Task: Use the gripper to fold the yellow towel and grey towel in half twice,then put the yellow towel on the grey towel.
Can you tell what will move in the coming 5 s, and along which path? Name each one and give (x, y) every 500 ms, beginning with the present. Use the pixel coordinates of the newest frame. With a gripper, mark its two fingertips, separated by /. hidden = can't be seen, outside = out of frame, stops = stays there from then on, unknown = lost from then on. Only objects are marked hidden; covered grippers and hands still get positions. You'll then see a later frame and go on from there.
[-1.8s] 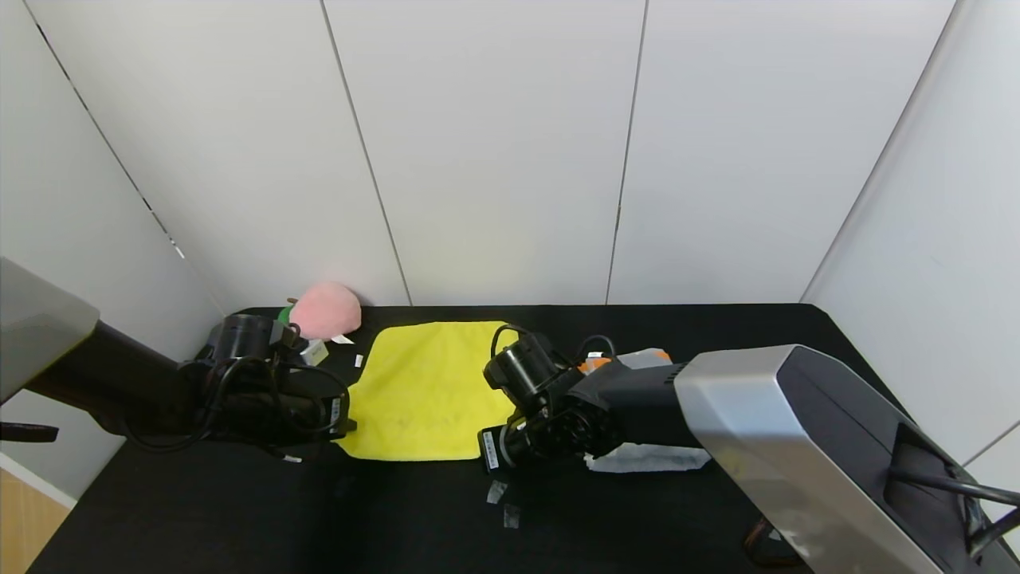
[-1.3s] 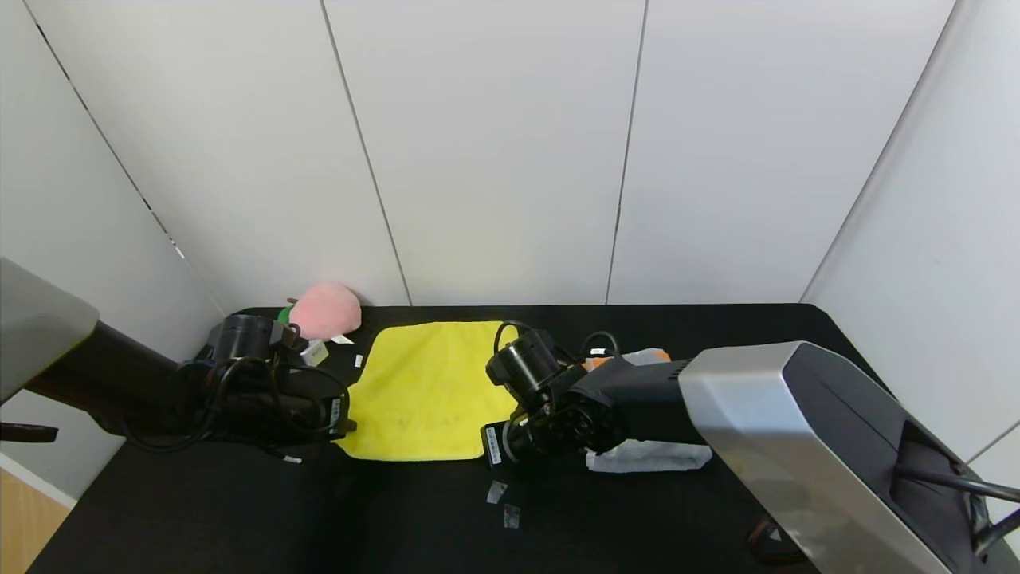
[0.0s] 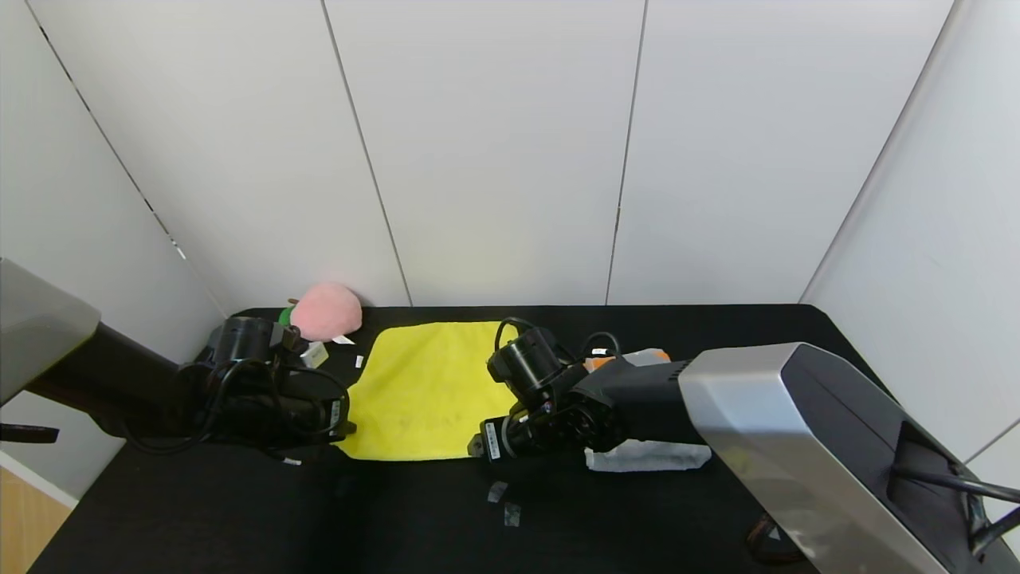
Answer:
yellow towel: (433, 392) (433, 392) (433, 392) (433, 392) (433, 392) (432, 392) (431, 392) (428, 396) (423, 402) (419, 411) (417, 420)
robot's left gripper: (347, 430)/(351, 430) (347, 427)/(351, 427) (348, 428)/(351, 428) (348, 430)/(352, 429) (348, 431)/(352, 430) (347, 432)/(350, 431) (342, 432)/(345, 432) (333, 430)/(337, 430) (321, 437)/(325, 436) (306, 442)/(310, 442) (298, 457)/(303, 457)
robot's right gripper: (483, 446)/(534, 436) (485, 444)/(537, 435) (479, 440)/(530, 431) (484, 440)/(522, 432) (501, 439)/(505, 438) (500, 433)/(505, 432) (500, 428)/(504, 427) (501, 427)/(506, 427) (505, 434)/(509, 433) (507, 443)/(512, 442) (513, 454)/(518, 453)

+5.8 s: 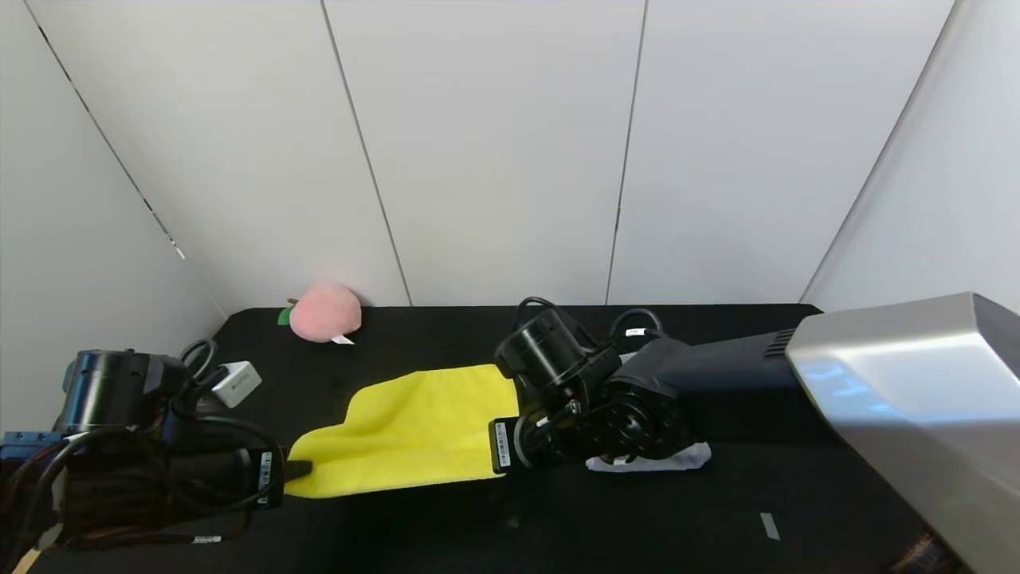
yellow towel: (414, 434) (421, 413) (426, 407) (429, 405) stops
robot's left gripper: (302, 466)/(306, 466) (320, 431)/(324, 431) (340, 396)/(343, 396) (352, 389)/(356, 388) (351, 384)/(368, 383) (338, 367)/(379, 365) (320, 345)/(371, 341) (312, 333)/(368, 329) stops
robot's right gripper: (512, 450)/(517, 449) (517, 419)/(522, 419) (509, 402)/(514, 402) (511, 390)/(516, 390) (512, 384)/(523, 383) (498, 371)/(536, 366) (498, 367)/(547, 360) (497, 386)/(550, 380) (486, 405)/(541, 398) (478, 411)/(534, 403) (489, 415)/(523, 410)

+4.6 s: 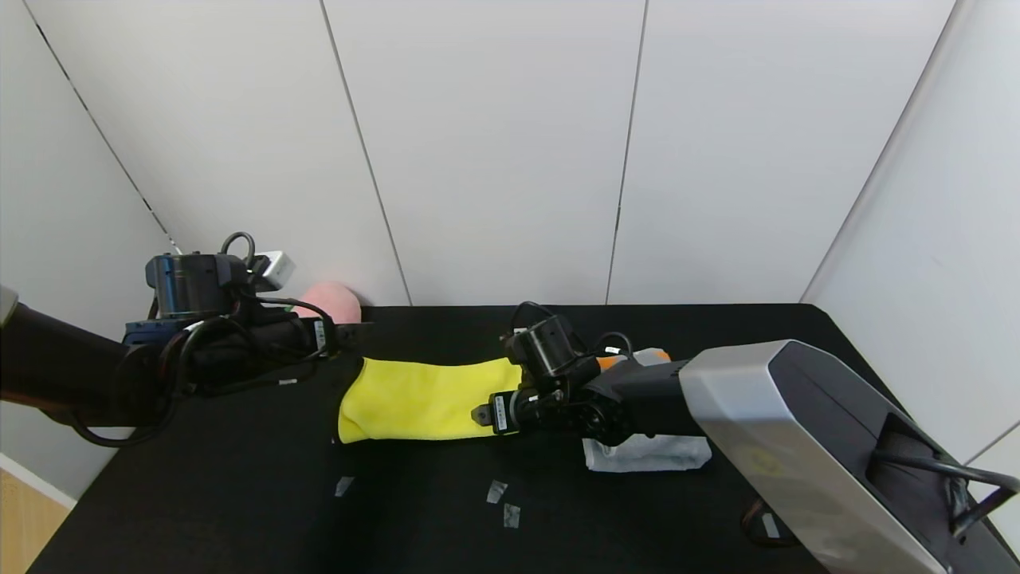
yellow towel: (432, 400) (432, 400) (432, 400) (439, 395) (470, 390) (504, 388) (504, 385) (490, 385) (478, 391) (472, 394) (469, 397)
robot's right gripper: (478, 413)/(534, 404) (492, 416)/(519, 412) (503, 418)/(507, 417) (510, 400)/(515, 400) (545, 380)/(549, 380) (583, 376)/(587, 375) (575, 362)/(580, 362) (525, 359)/(530, 358) (487, 388)/(492, 387) (470, 401)/(474, 400) (436, 408)/(473, 398)

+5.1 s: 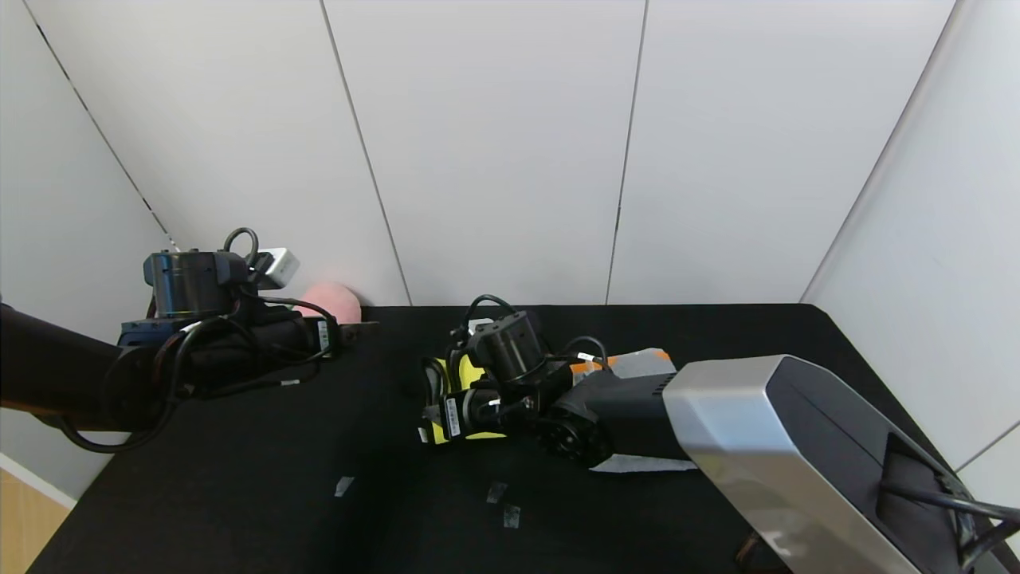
robot's left gripper: (314, 328)/(374, 326) (314, 328)/(374, 326) (317, 329)/(377, 327) (347, 349)/(406, 349) (386, 384)/(441, 377) (405, 407)/(459, 401) (410, 422)/(465, 418) (411, 425)/(466, 421) (421, 422)/(472, 420) (443, 422)/(451, 421) (445, 422)/(450, 422)
robot's right gripper: (431, 410)/(472, 400) (407, 437)/(461, 419) (412, 411)/(472, 395) (462, 367)/(522, 359) (474, 369)/(531, 362) (477, 381)/(531, 375) (468, 394)/(522, 386) (464, 403)/(518, 394) (465, 406)/(519, 396) (479, 406)/(503, 401) (488, 402)/(491, 402)

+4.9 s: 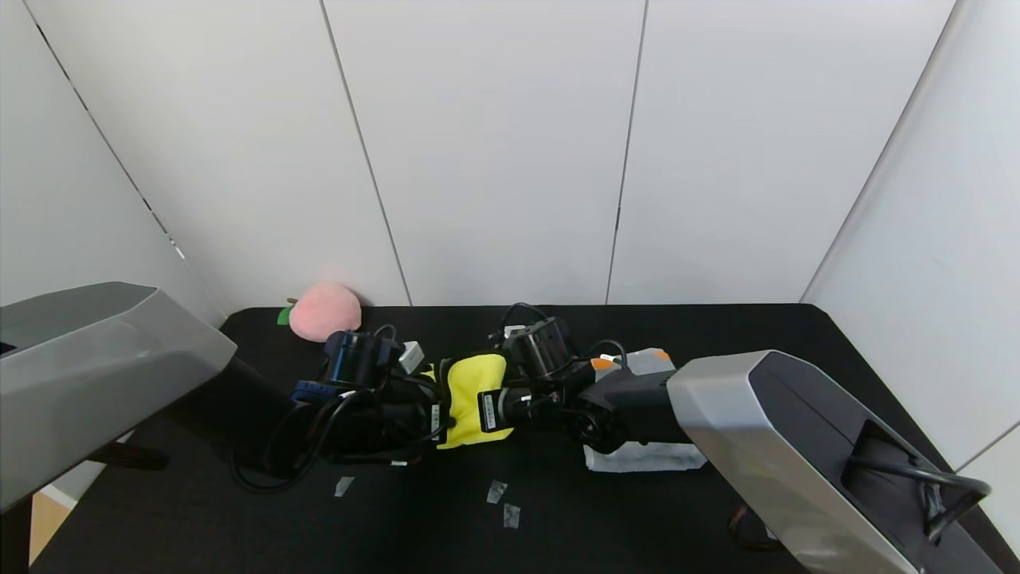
yellow towel: (469, 400) (470, 390) (497, 356) (582, 327) (655, 325) (656, 346) (658, 366) (655, 381) (651, 390) (646, 400) (645, 401)
robot's left gripper: (445, 422)/(450, 422) (444, 409)/(449, 409) (460, 378)/(466, 379) (540, 350)/(547, 351) (616, 357)/(624, 359) (621, 361)/(628, 364) (626, 382)/(633, 384) (621, 410)/(628, 413) (611, 426)/(623, 432) (593, 418)/(641, 440) (581, 396)/(644, 422)
robot's right gripper: (489, 403)/(492, 402) (492, 386)/(495, 385) (535, 346)/(539, 346) (619, 318)/(623, 318) (689, 316)/(693, 316) (694, 320)/(697, 320) (698, 341)/(701, 342) (699, 371)/(702, 372) (692, 386)/(704, 388) (677, 387)/(713, 393) (676, 378)/(722, 386)

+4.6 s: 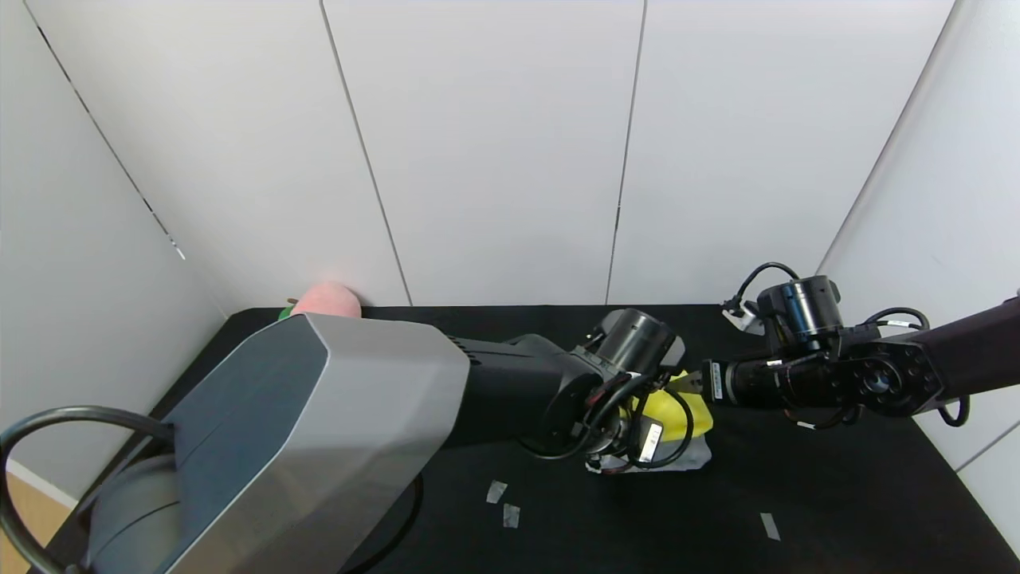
robot's left gripper: (591, 415)/(642, 438) (580, 392)/(644, 419) (565, 385)/(638, 414) (528, 368)/(605, 396) (447, 358)/(532, 389) (306, 346)/(402, 386) (82, 378)/(204, 428) outside outside outside outside
robot's right gripper: (676, 387)/(715, 392) (676, 376)/(723, 384) (681, 369)/(732, 377) (682, 358)/(735, 366) (709, 367)/(767, 373) (796, 379)/(867, 383) (933, 420)/(1018, 409) outside outside/(906, 394) outside outside

